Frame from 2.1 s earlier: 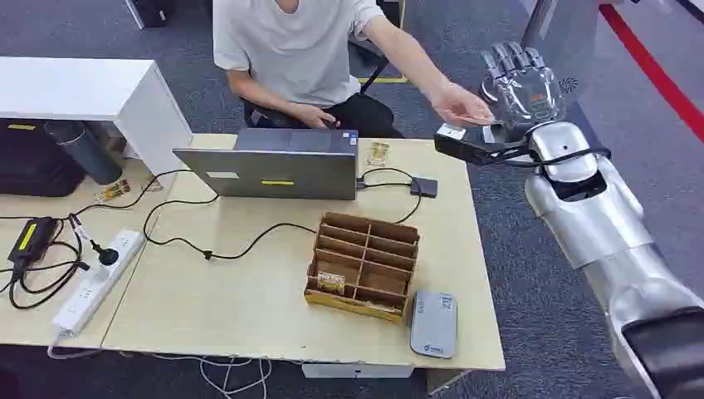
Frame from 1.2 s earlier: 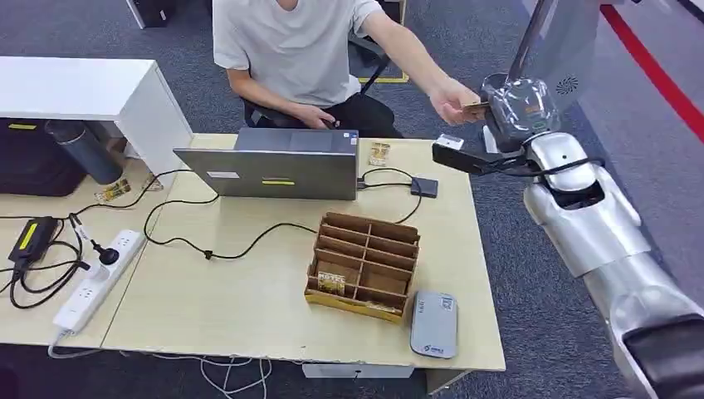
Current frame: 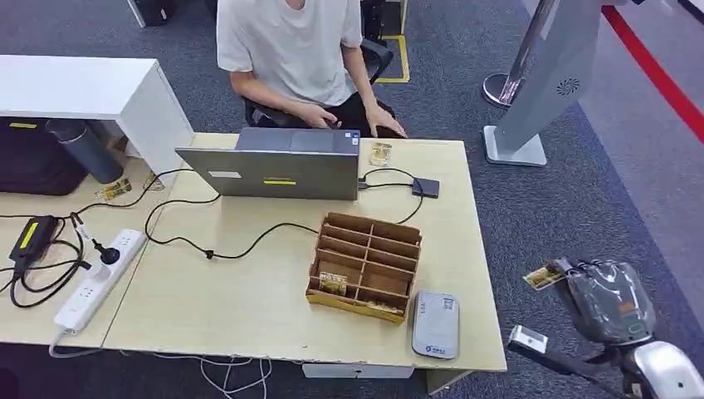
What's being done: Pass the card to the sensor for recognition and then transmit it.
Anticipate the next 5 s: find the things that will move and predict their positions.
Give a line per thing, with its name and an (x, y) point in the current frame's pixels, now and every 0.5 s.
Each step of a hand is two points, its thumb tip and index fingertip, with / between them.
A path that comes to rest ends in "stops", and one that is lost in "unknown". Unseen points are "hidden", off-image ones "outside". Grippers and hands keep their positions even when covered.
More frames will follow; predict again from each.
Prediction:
gold hotel card: (542, 277) (499, 304) (483, 317) (466, 330) (462, 319) (468, 312) (488, 147) (441, 147) (393, 147) (375, 148) (378, 150)
robot hand: (558, 280)/(556, 265) (510, 308)/(505, 292) (494, 319)/(489, 304) (477, 331)/(474, 317) (474, 319)/(469, 304) (477, 314)/(473, 299) (498, 151)/(496, 134) (459, 162)/(464, 120) (420, 172)/(433, 106) (410, 223)/(425, 149) (418, 301)/(432, 229)
human hand on the right: (375, 136)/(397, 139) (381, 137)/(403, 139) (379, 137)/(401, 139) (378, 137)/(399, 140) (380, 137)/(400, 140) (439, 125)/(430, 138) (474, 162)/(472, 183) (430, 152)/(433, 170) (385, 142)/(395, 156) (368, 141)/(381, 153) (369, 146)/(382, 158)

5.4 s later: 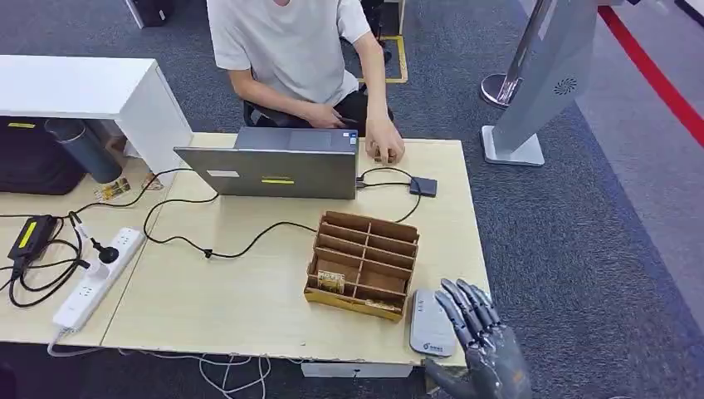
robot hand: (425, 363)/(438, 293) (393, 365)/(400, 297) (369, 361)/(371, 295) (377, 339)/(379, 277) (379, 342)/(382, 280) (375, 344)/(377, 282) (378, 332)/(382, 270) (385, 322)/(392, 261) (383, 323)/(390, 263) (376, 326)/(383, 265) (371, 326)/(377, 268)

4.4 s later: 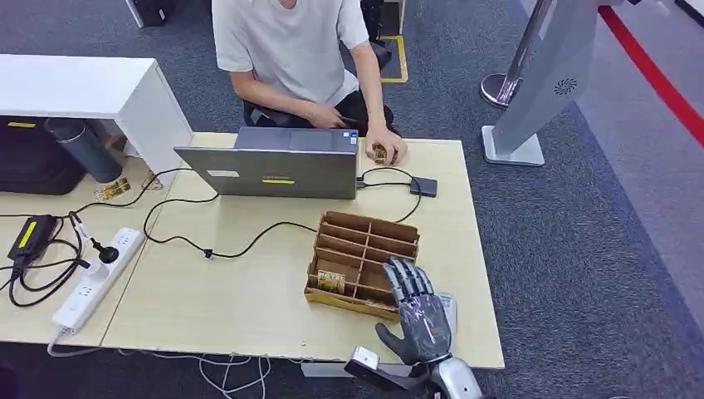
gold hotel card: (381, 309) (381, 309) (381, 309) hidden hidden hidden (372, 266) (393, 206) (426, 152) (420, 129) (383, 147)
brown wooden desk organizer: (362, 267) (362, 267) (362, 267) (361, 271) (360, 277) (358, 278) (345, 272) stops
robot hand: (377, 325)/(385, 265) (371, 327)/(378, 266) (369, 324)/(373, 274) (372, 317)/(372, 291) (375, 314)/(373, 302) (374, 302)/(374, 291) (370, 243)/(376, 233) (393, 185)/(400, 175) (424, 146)/(430, 129) (440, 129)/(452, 88) (447, 139)/(462, 69)
human hand on the right: (368, 151)/(388, 162) (369, 151)/(388, 162) (371, 153)/(388, 162) (372, 154)/(388, 163) (374, 155)/(388, 163) (373, 155)/(388, 163) (371, 153)/(387, 160) (380, 144)/(393, 152) (418, 128)/(422, 140) (415, 127)/(419, 139) (375, 145)/(390, 154)

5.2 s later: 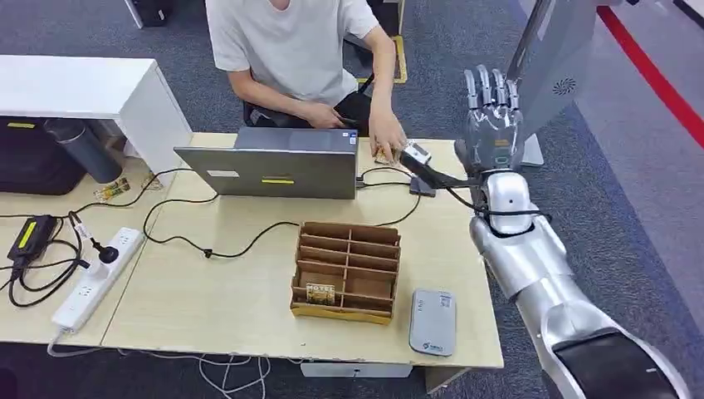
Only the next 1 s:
robot hand: (458, 141)/(468, 71) (665, 193)/(702, 160) outside
human hand on the right: (374, 151)/(391, 161) (376, 153)/(393, 163) (395, 152)/(400, 162)

